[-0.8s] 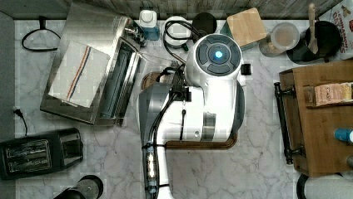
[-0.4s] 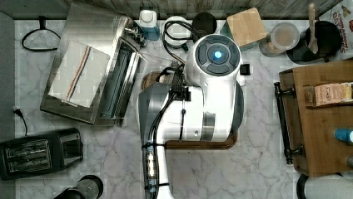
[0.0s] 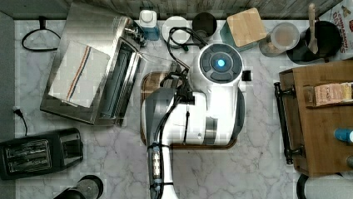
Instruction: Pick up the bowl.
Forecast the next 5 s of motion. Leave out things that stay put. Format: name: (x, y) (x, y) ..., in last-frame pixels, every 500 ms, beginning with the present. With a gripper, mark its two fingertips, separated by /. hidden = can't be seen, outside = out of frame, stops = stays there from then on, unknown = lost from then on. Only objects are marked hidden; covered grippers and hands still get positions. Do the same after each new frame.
black bowl: hidden (192, 103) (192, 103) (192, 103) (192, 103) (192, 103) (192, 103) (192, 102) (193, 97) (198, 97) (202, 102)
gripper: (204, 95)/(200, 91) (219, 129)/(210, 118) (234, 134)/(220, 112) (226, 137)/(214, 116) (221, 133)/(207, 115) (222, 134)/(209, 116) (221, 132)/(209, 114) (214, 128)/(205, 115) (212, 119)/(209, 115) (216, 121)/(214, 116) (221, 124)/(218, 120)

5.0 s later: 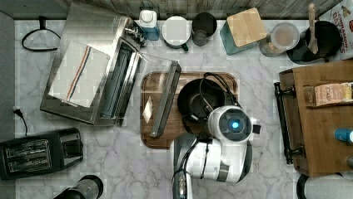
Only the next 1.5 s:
black bowl: (202, 102) (196, 87) (194, 82) (194, 80)
gripper: (221, 124)/(218, 120) (226, 100)/(221, 97) (226, 92)/(220, 90) (226, 94)/(220, 92)

